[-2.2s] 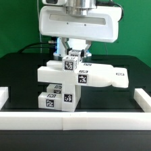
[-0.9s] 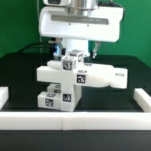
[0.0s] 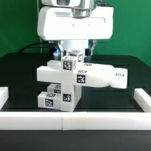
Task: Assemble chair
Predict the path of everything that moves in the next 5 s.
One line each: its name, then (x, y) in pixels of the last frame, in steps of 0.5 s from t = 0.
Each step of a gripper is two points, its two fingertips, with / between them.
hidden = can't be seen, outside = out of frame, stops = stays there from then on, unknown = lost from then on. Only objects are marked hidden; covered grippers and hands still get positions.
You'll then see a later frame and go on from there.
gripper: (65, 57)/(86, 56) (68, 57)/(82, 56) (70, 57)/(80, 56) (70, 56)/(81, 57) (71, 56)/(81, 58) (72, 56)/(82, 58) (67, 55)/(88, 59) (65, 56)/(90, 58) (65, 58)/(87, 56) (67, 58)/(83, 56) (70, 57)/(79, 57)

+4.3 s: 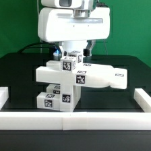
white cube-headed chair nut: (75, 57) (76, 57) (76, 57) (75, 58) (72, 58) (71, 58) (71, 58) (71, 58) (71, 58) (71, 58) (73, 58)
gripper: (65, 58)/(85, 56) (70, 57)/(79, 57) (70, 57)/(80, 57) (70, 57)/(80, 58) (69, 57)/(79, 58) (68, 57)/(81, 59) (64, 56)/(86, 59) (62, 57)/(86, 58) (61, 58)/(83, 57) (61, 59)/(79, 56) (65, 58)/(74, 57)

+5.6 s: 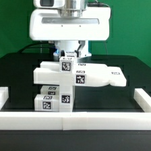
white chair assembly: (72, 81) (71, 81) (71, 80) (70, 80) (70, 80) (70, 80) (70, 80) (69, 80) (66, 80) (61, 80) (59, 80)
white cube-headed chair nut: (71, 58) (69, 58) (67, 58) (67, 58) (67, 58) (67, 58) (67, 58) (67, 58) (67, 58) stops
gripper: (64, 57)/(74, 57) (64, 57)/(74, 58) (65, 57)/(75, 58) (63, 56)/(78, 59) (58, 57)/(82, 59) (56, 58)/(80, 57) (56, 59)/(77, 57) (61, 58)/(71, 57) (61, 58)/(71, 57) (61, 57)/(72, 58) (62, 57)/(74, 59)

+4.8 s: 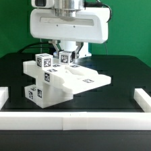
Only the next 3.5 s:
white chair assembly: (59, 80) (58, 79) (58, 79) (58, 79) (58, 79) (59, 79) (58, 79) (52, 78)
gripper: (62, 57)/(73, 58) (57, 56)/(79, 59) (57, 57)/(81, 58) (57, 58)/(80, 57) (57, 59)/(76, 57) (60, 58)/(71, 57) stops

